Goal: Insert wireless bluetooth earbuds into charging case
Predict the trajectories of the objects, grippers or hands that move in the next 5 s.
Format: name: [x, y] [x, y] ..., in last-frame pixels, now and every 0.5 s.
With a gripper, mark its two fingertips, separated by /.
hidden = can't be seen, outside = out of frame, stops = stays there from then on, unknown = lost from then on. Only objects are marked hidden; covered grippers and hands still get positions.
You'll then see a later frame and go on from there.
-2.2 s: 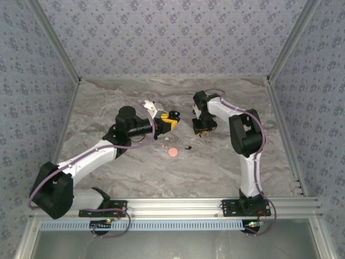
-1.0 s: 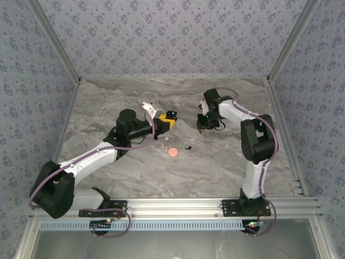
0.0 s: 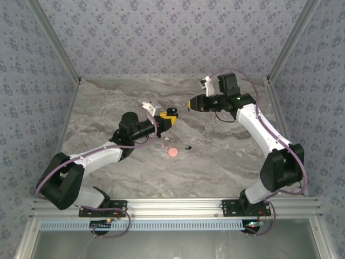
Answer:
black earbud: [189, 108] [178, 107] [174, 106] [174, 106] [174, 106] [174, 107] [174, 108] [174, 109] hidden hidden hidden
robot's right gripper: [189, 105]/[190, 105] [177, 103]/[179, 103] [174, 102]/[176, 102] [174, 102]/[175, 102] [174, 103]/[176, 102] [174, 103]/[175, 103] [175, 105]/[176, 104] [175, 106]/[176, 105] [175, 109]/[182, 106] [187, 116]/[195, 113] [193, 140]/[197, 139]

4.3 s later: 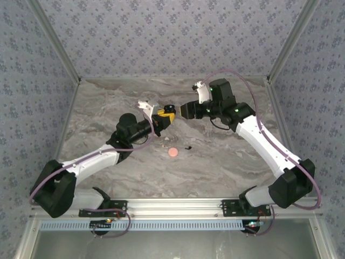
black round charging case: [170, 110] [169, 112] [168, 115] stops
robot's left gripper: [171, 112]/[173, 113] [169, 116]/[171, 117] [169, 119]/[171, 120] stops
robot's right gripper: [180, 110]/[189, 107] [192, 130]/[199, 128] [190, 146]/[192, 146] [188, 151]/[190, 151] [190, 147]/[192, 147] [190, 145]/[191, 145] [187, 142]/[191, 141] [183, 142]/[189, 141] [184, 144]/[189, 143] stops

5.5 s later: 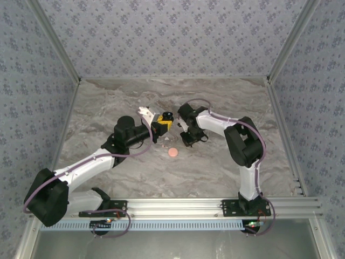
black round charging case: [168, 117] [168, 117] [168, 117] [168, 117] [168, 117] [167, 118] [167, 119] [171, 120] [175, 118] [177, 115] [178, 114]
robot's left gripper: [169, 119]/[170, 121] [169, 119]/[170, 121] [169, 120]/[170, 121] [169, 120]/[170, 121] [169, 119]/[170, 121] [167, 120]/[169, 121] [168, 122]/[170, 123] [172, 123]/[174, 124] [176, 120]/[178, 121] [180, 118]/[181, 119] [181, 117]/[182, 118]
robot's right gripper: [188, 144]/[191, 143] [188, 142]/[196, 139] [186, 142]/[192, 141] [188, 144]/[193, 142] [190, 143]/[193, 142] [191, 139]/[193, 139] [189, 125]/[191, 125] [186, 115]/[187, 114] [180, 110]/[182, 109] [177, 108]/[179, 107] [176, 108]/[178, 107]

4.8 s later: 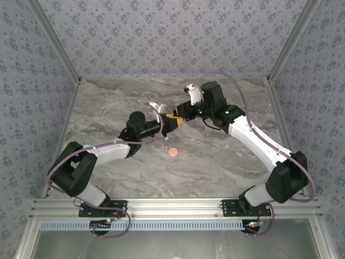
robot's right gripper: [177, 108]/[178, 107] [176, 109]/[178, 108] [176, 109]/[178, 108] [175, 111]/[178, 109] [174, 112]/[180, 108] [175, 110]/[183, 106] [184, 112]/[187, 110] [182, 115]/[184, 114] [178, 119]/[180, 118] [174, 119]/[176, 118] [171, 119]/[172, 117]

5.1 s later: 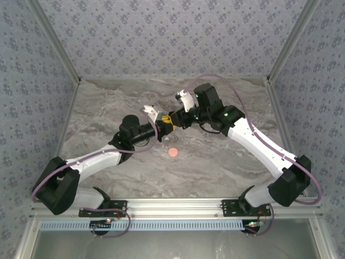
black round charging case: [174, 115] [174, 117] [177, 116] [178, 114] [179, 115] [180, 115] [180, 115] [176, 108] [168, 102] [164, 103] [167, 105]
robot's left gripper: [175, 119]/[176, 121] [175, 120]/[176, 121] [177, 119]/[179, 121] [180, 117]/[181, 119] [181, 118]/[181, 120] [181, 118]/[182, 120] [181, 117]/[182, 119] [178, 109]/[180, 111] [170, 104]/[172, 105] [164, 105]/[166, 104] [169, 107]/[171, 106]
robot's right gripper: [170, 118]/[172, 117] [176, 113]/[179, 111] [190, 110]/[192, 109] [186, 112]/[187, 111] [182, 110]/[183, 110] [181, 110]/[182, 110] [182, 110]/[183, 109] [194, 108]/[196, 108] [202, 116]/[205, 116] [203, 123]/[207, 122] [203, 124]/[207, 124]

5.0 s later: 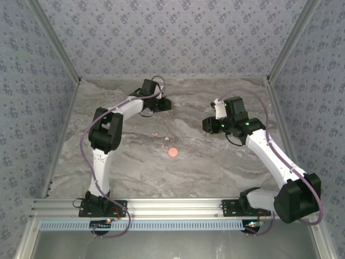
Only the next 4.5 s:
pink round charging case: [173, 152] [173, 152] [173, 152] [173, 152] [173, 152] [173, 152] [173, 152] [175, 150] [179, 145] [183, 140]
robot's left gripper: [169, 107]/[172, 106] [171, 108]/[174, 107] [168, 106]/[176, 104] [154, 99]/[163, 98] [141, 115]/[151, 114] [134, 123]/[144, 121] [131, 124]/[142, 122] [130, 126]/[141, 125] stops
robot's right gripper: [203, 124]/[207, 124] [202, 126]/[206, 125] [202, 128]/[206, 127] [194, 134]/[200, 132] [177, 144]/[186, 139] [169, 154]/[179, 142] [168, 155]/[177, 144] [168, 155]/[176, 146] [172, 151]/[179, 145] [179, 138]/[187, 135]

